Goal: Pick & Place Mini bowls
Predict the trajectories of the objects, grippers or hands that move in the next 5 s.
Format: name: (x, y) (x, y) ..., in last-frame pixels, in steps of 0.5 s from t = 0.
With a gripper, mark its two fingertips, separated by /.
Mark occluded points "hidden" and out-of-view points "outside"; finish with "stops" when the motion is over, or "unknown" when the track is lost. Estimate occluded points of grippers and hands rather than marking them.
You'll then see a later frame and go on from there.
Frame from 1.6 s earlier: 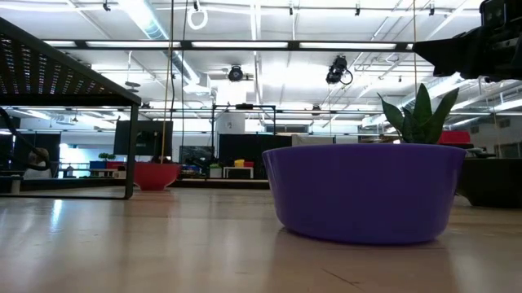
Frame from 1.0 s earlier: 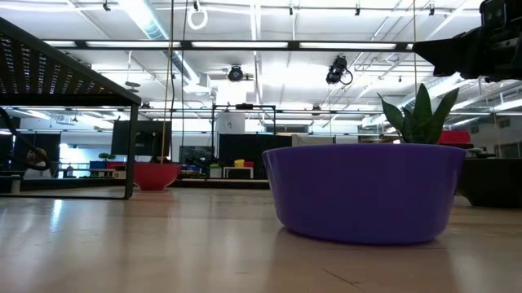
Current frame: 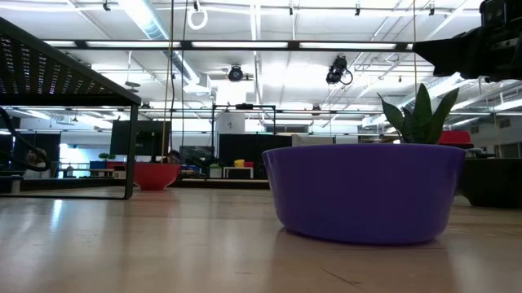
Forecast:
robot's left gripper: outside outside outside outside outside outside outside outside outside (324, 27)/(324, 27) outside

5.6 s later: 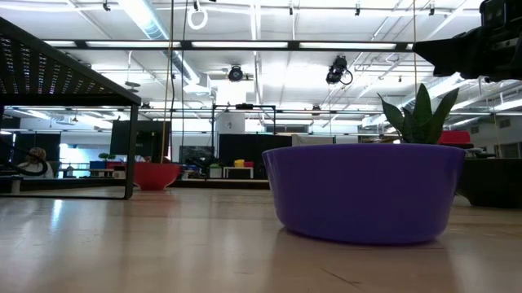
robot's left gripper: outside outside outside outside outside outside outside outside outside (261, 38)/(261, 38) (251, 61)/(251, 61)
robot's right gripper: (415, 47)/(415, 47) (415, 46)/(415, 47) (415, 46)/(415, 47) (415, 46)/(415, 47) (415, 47)/(415, 47) (415, 47)/(415, 47) (415, 46)/(415, 47) (415, 47)/(415, 47) (415, 46)/(415, 47) (421, 22)/(420, 22) (401, 39)/(401, 39)

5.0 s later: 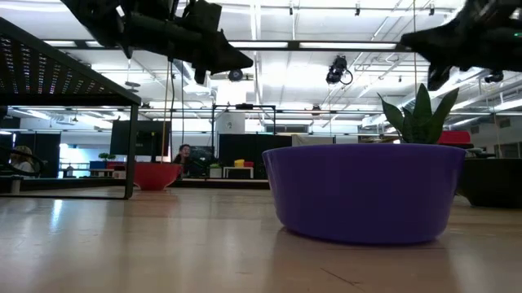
red bowl: hidden hidden hidden hidden hidden hidden hidden (515, 173) (511, 177) (442, 103) (387, 84)
black bowl: (494, 182) (494, 182) (494, 182) (494, 182) (494, 182) (494, 182) (494, 182) (493, 182) (480, 181) stops
robot's left gripper: (251, 61)/(251, 61) (250, 66)/(250, 66) (249, 71)/(249, 70) (248, 73)/(249, 72) (248, 73)/(248, 73) (247, 74)/(248, 74) (248, 73)/(248, 72) (248, 72)/(249, 71) (251, 67)/(251, 66) (260, 30)/(256, 19) outside
robot's right gripper: (401, 39)/(401, 39) (401, 81)/(400, 81) (512, 94)/(487, 107) outside outside outside outside outside outside (473, 99)/(471, 99) (352, 14)/(351, 14)

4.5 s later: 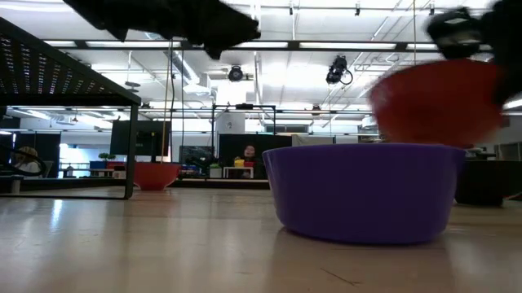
red bowl: (442, 103) (387, 84) (332, 66) (307, 61) (301, 63) (292, 54) (270, 35) (213, 2) hidden hidden hidden
robot's left gripper: (260, 30)/(256, 19) outside (290, 22)/(279, 11) (283, 52)/(276, 46) (282, 58)/(270, 53) (269, 41)/(267, 41) (266, 12)/(265, 11) outside outside outside outside
robot's right gripper: (473, 99)/(471, 99) (352, 14)/(351, 14) (343, 37)/(343, 37) (337, 53)/(337, 53) (330, 43)/(329, 43) (326, 24)/(322, 25) outside (358, 5)/(349, 6) outside outside outside

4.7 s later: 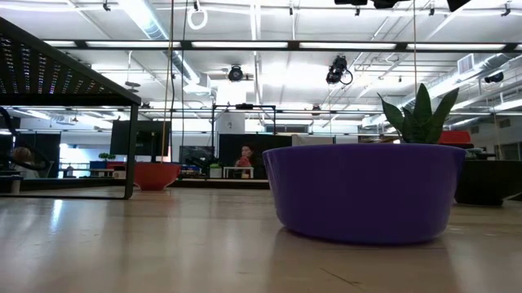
robot's left gripper: outside outside outside outside outside outside (315, 100)/(314, 97) (303, 92)/(267, 79) (282, 103)/(236, 114) (298, 113)/(265, 118) (312, 117)/(301, 113)
robot's right gripper: outside outside outside outside outside (366, 28)/(360, 29) (434, 94)/(433, 94) (441, 74)/(440, 75) (431, 57)/(430, 57) (438, 17)/(435, 20) (486, 102)/(433, 99)

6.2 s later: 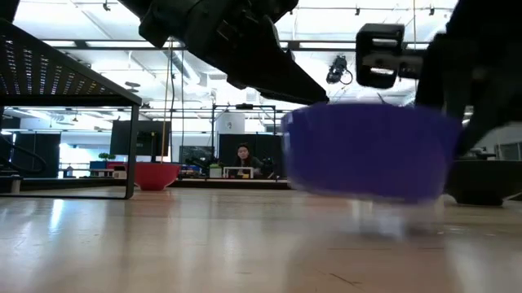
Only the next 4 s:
purple bowl: (370, 151) (362, 126) (353, 102) (348, 76) (306, 49) hidden hidden (3, 7) (3, 12)
robot's left gripper: (327, 100)/(321, 95) (341, 75)/(328, 65) (337, 71)/(328, 57) (327, 51)/(326, 50) (313, 42)/(312, 42) outside outside outside outside
robot's right gripper: (449, 141)/(446, 140) (431, 61)/(431, 61) (397, 49)/(397, 49) (383, 21)/(373, 26) outside/(418, 4) (434, 10)/(424, 15) (427, 0)/(418, 5) outside outside

